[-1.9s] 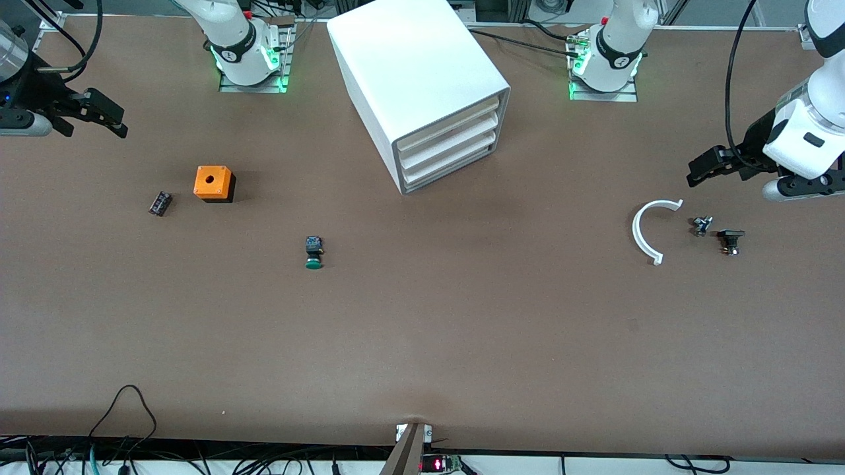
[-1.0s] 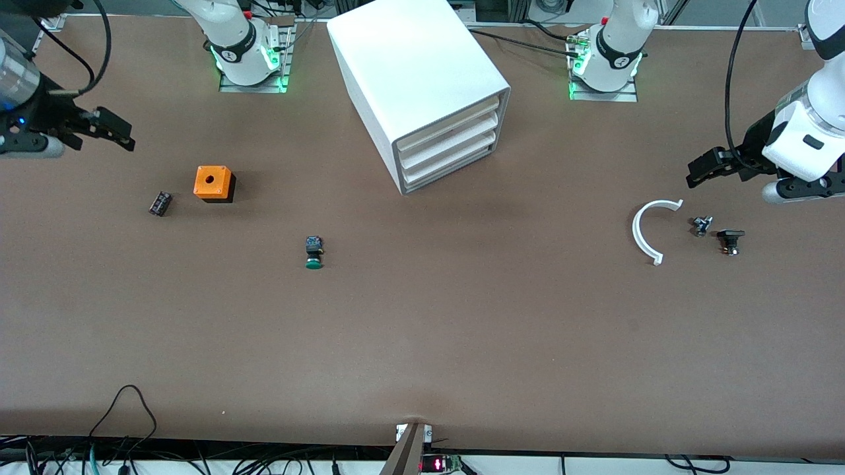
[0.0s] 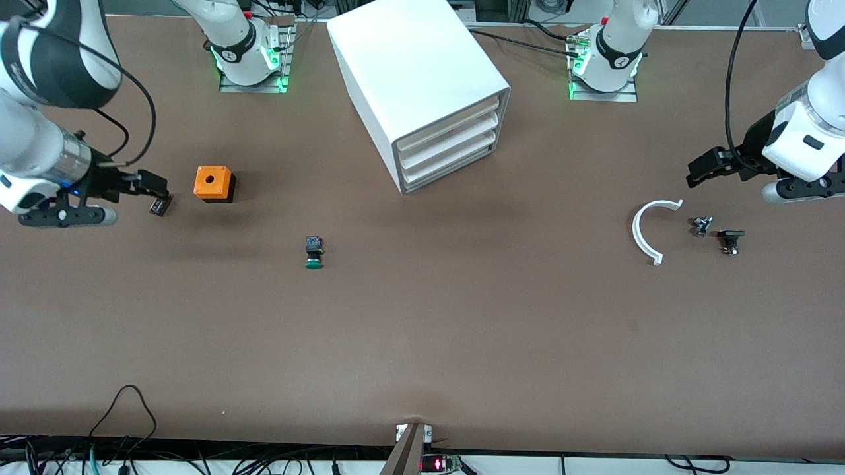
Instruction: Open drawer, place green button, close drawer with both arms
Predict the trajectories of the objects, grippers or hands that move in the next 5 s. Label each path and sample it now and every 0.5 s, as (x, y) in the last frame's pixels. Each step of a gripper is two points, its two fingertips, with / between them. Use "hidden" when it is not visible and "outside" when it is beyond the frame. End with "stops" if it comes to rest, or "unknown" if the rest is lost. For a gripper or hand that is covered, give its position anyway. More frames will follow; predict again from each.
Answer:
green push button: (314, 252) (314, 252) (314, 252) (314, 252) (314, 252) (314, 252) (314, 252) (314, 252) (314, 259) (312, 271) (308, 285)
robot's left gripper: (690, 183)/(739, 176) (690, 182)/(738, 176) (688, 181)/(736, 176) (687, 181)/(736, 175) (687, 180)/(736, 175) (687, 180)/(736, 175) (687, 180)/(735, 175) (686, 180)/(735, 175) (670, 184)/(718, 179) (594, 192)/(635, 192) (480, 170)/(509, 170)
robot's right gripper: (119, 198)/(164, 197) (150, 227)/(194, 223) (204, 247)/(245, 240) (248, 256)/(286, 250) (282, 252)/(318, 248) (287, 252)/(322, 248) (296, 246)/(329, 244) (296, 244)/(328, 242) (306, 248)/(321, 247) (306, 264)/(322, 263) (295, 278)/(312, 274)

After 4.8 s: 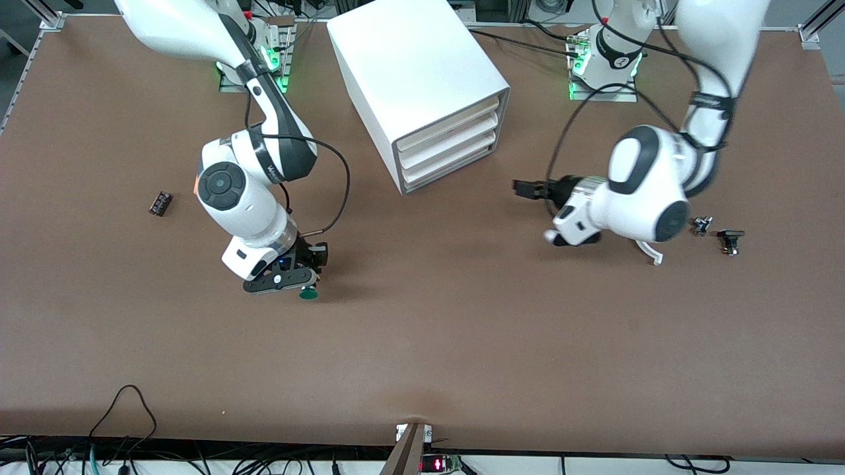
green push button: (309, 282) (305, 290) (306, 292) (307, 294) (331, 281) (367, 261) (404, 241) (436, 213) (467, 181) (469, 185) (469, 188)
white drawer: (430, 136) (430, 136) (430, 136) (430, 136) (438, 146) (450, 162) (462, 177) stops
robot's left gripper: (513, 182)/(544, 181) (456, 152)/(482, 153) (457, 150)/(482, 152) (455, 148)/(477, 151) (472, 175)/(484, 178) (491, 201)/(502, 202) (534, 228)/(560, 233) (641, 211)/(680, 221) (713, 193)/(764, 202) (706, 191)/(757, 202) (705, 191)/(756, 202)
robot's right gripper: (299, 274)/(316, 271) (294, 282)/(312, 278) (294, 284)/(312, 278) (294, 286)/(312, 279) (296, 286)/(313, 280) (315, 280)/(332, 272) (377, 253)/(389, 239) (444, 202)/(447, 187) (459, 192)/(455, 179) (459, 198)/(454, 185) (468, 198)/(459, 171)

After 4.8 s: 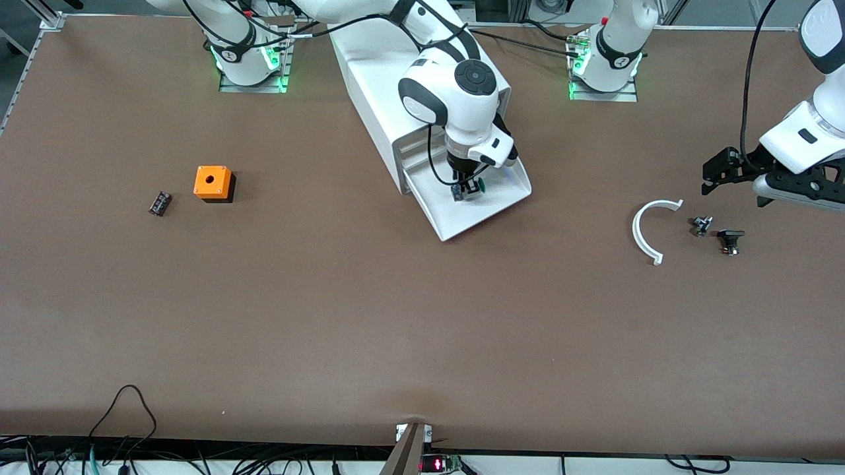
white drawer: (466, 182) (466, 182) (466, 182) (466, 182) (466, 182) (457, 171) (442, 151) (430, 136) stops
robot's left gripper: (705, 191)/(757, 202) (705, 190)/(756, 201) (699, 194)/(749, 203) (598, 221)/(641, 221) (528, 253)/(563, 247) (489, 231)/(521, 224) (463, 199)/(493, 191) (447, 173)/(478, 168) (446, 166)/(477, 161) (459, 186)/(490, 178) (557, 205)/(593, 200)
robot's right gripper: (463, 197)/(456, 180) (471, 199)/(461, 168) (447, 207)/(450, 170) (390, 226)/(422, 194) (301, 255)/(346, 241) (198, 246)/(247, 244) (98, 229)/(149, 230) (48, 184)/(98, 187) (65, 158)/(113, 161) stops

